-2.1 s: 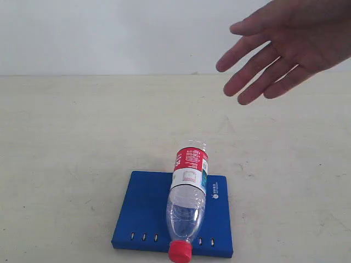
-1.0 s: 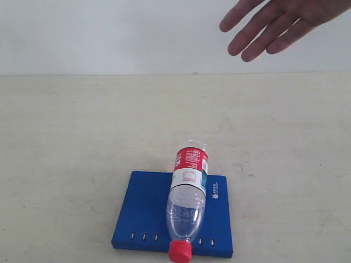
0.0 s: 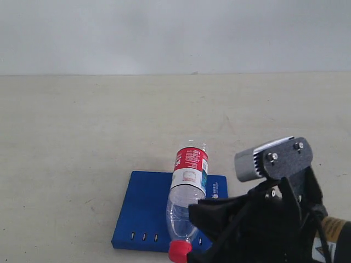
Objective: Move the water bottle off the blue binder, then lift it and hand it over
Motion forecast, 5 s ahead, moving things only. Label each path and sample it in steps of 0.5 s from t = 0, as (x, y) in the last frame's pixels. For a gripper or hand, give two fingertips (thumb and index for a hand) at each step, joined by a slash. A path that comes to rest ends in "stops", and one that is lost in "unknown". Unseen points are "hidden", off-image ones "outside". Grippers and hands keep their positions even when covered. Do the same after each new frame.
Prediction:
clear water bottle with red cap: (188, 198) (186, 198) (187, 196) (190, 196) (192, 196) (183, 192) (204, 125) (208, 115) (203, 112) stops
human hand: outside (321, 6)/(320, 38) (327, 9)/(310, 43) (338, 1)/(321, 28) (340, 4)/(321, 41) (347, 1)/(329, 37) (350, 0)/(339, 25) (350, 0)/(345, 20) (350, 0)/(349, 16) outside outside
robot's right gripper: (191, 211)/(197, 209) (172, 252)/(206, 248) (172, 231)/(204, 234) (173, 236)/(206, 241) (176, 238)/(203, 242) (184, 251)/(203, 251) (226, 149)/(228, 149) (240, 135)/(249, 135) (236, 79)/(260, 93) (221, 41)/(234, 58) (221, 65)/(240, 85)

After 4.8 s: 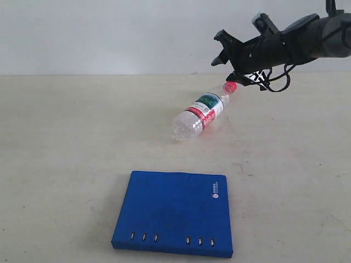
clear water bottle with red cap: (203, 112) (204, 112) (204, 112) (195, 107) (200, 90) (209, 70) (217, 58) (222, 62) stops
robot's right gripper: (214, 63)/(228, 77) (233, 73)/(257, 94) (228, 79)/(244, 103) (218, 83)/(228, 99) (217, 81)/(223, 91) (212, 22)/(223, 20) (214, 23)/(224, 18) (215, 6)/outside (238, 24)/(256, 12) (236, 20)/(256, 10) (277, 81)/(277, 81)

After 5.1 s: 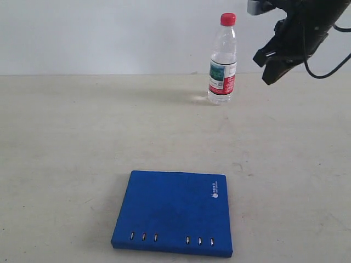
blue ring binder: (174, 214) (174, 214) (174, 214) (174, 214) (174, 214) (174, 214) (174, 214) (174, 214) (174, 214) (168, 213) (157, 213)
robot's left gripper: outside outside outside outside outside outside (57, 193)/(59, 191) (100, 213)/(115, 192) (102, 229)/(117, 209) (97, 219)/(113, 205) (108, 210)/(119, 197)
robot's right gripper: (267, 79)/(267, 79) (271, 32)/(271, 32) (282, 88)/(283, 88) (272, 207)/(272, 207) (268, 207)/(268, 207) (255, 192)/(275, 184) (249, 190)/(276, 195) (224, 191)/(246, 201) (218, 196)/(238, 209) (193, 201)/(211, 211) (164, 227)/(171, 228)

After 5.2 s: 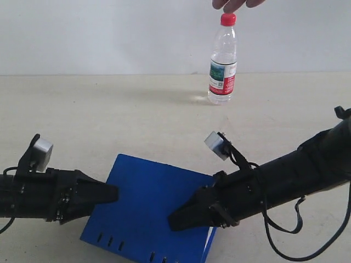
blue ring binder: (153, 213) (148, 188) (140, 159) (129, 167) (124, 167) (126, 165) (137, 171) (158, 181) (180, 192) (183, 194) (173, 186)
robot's left gripper: (108, 206)/(119, 194) (71, 195)/(85, 183) (85, 194)/(94, 178) (78, 185)/(88, 170) (78, 182)/(85, 174) (63, 187)/(69, 182) (99, 165)/(102, 167) (115, 173)/(119, 174) (140, 211)/(155, 198) (132, 219)/(151, 204) (134, 179)/(152, 168)
robot's right gripper: (168, 225)/(176, 225) (171, 204)/(179, 207) (148, 147)/(154, 151) (131, 172)/(142, 172) (136, 172)/(148, 171) (147, 198)/(170, 174) (185, 218)/(204, 187) (181, 173)/(200, 146) (187, 169)/(212, 151) (195, 189)/(212, 179) (172, 198)/(182, 196)

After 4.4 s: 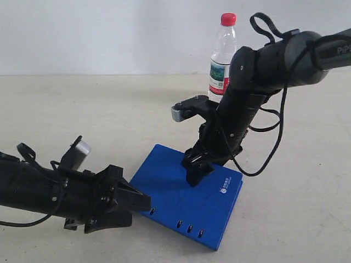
blue ring binder: (185, 196) (175, 188) (165, 180) (159, 178) (156, 177) (161, 174) (166, 171) (166, 170) (166, 171) (165, 172) (164, 173)
robot's left gripper: (134, 219)/(152, 203) (134, 179)/(153, 168) (123, 165)/(140, 156) (101, 153)/(114, 143) (117, 163)/(122, 152) (118, 159)/(119, 158) (117, 167)/(124, 153) (119, 171)/(128, 157) (120, 166)/(129, 172) (126, 174)/(136, 183) (127, 166)/(137, 172)
robot's right gripper: (190, 182)/(212, 167) (171, 198)/(180, 197) (174, 187)/(175, 187) (166, 187)/(166, 187) (161, 180)/(161, 180) (169, 164)/(174, 161) (182, 151)/(206, 146) (188, 154)/(213, 150) (220, 146)/(221, 145) (213, 153)/(213, 153) (191, 161)/(191, 161)

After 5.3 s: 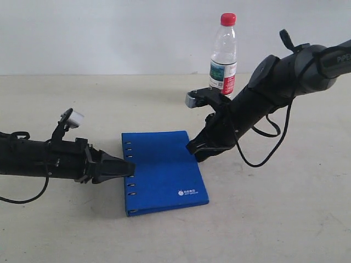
blue ring binder: (164, 173) (165, 172) (158, 178) (158, 178) (156, 178) (154, 178) (154, 178) (154, 177) (156, 175) (158, 169) (156, 164)
robot's left gripper: (128, 165)/(138, 169) (129, 164)/(139, 165) (124, 165)/(136, 167) (119, 164)/(131, 166) (119, 164)/(131, 166) (119, 164)/(131, 166) (119, 164)/(132, 166) (115, 165)/(128, 167) (126, 157)/(137, 158) (130, 156)/(139, 156) (128, 152)/(134, 151)
robot's right gripper: (192, 161)/(192, 161) (193, 162)/(193, 162) (207, 158)/(207, 158) (205, 167)/(215, 162) (174, 158)/(196, 161) (178, 141)/(195, 151) (179, 162)/(189, 167) (174, 162)/(174, 162) (174, 162)/(174, 162) (179, 167)/(179, 167) (174, 152)/(174, 152)

